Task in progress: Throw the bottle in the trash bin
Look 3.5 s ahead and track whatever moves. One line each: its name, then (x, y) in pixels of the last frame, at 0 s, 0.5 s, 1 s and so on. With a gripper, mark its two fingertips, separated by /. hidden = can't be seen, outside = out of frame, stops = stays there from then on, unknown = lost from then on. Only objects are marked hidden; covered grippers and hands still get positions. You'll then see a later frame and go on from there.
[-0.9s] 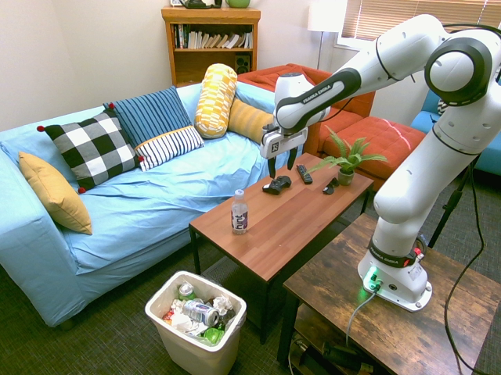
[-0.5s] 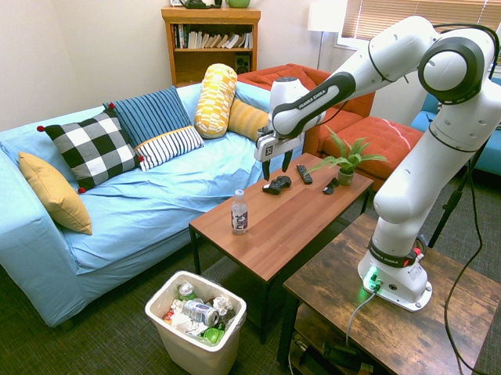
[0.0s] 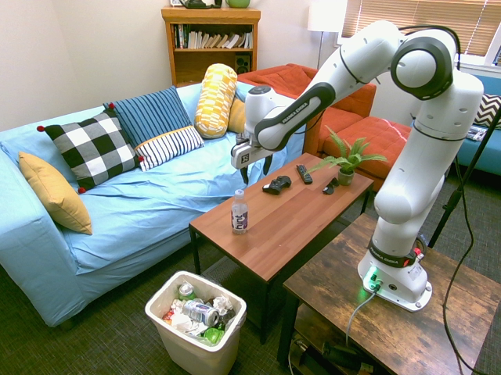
clear plastic bottle: (240, 213) (240, 213) (240, 213) (240, 213) (240, 213) (233, 206) (198, 237) (181, 267)
robot gripper: (247, 184)/(265, 175) (235, 198)/(254, 189) (231, 204)/(249, 195) (232, 205)/(248, 197) (235, 204)/(246, 198) (228, 199)/(238, 194) (191, 230)/(202, 223) (171, 262)/(183, 253)

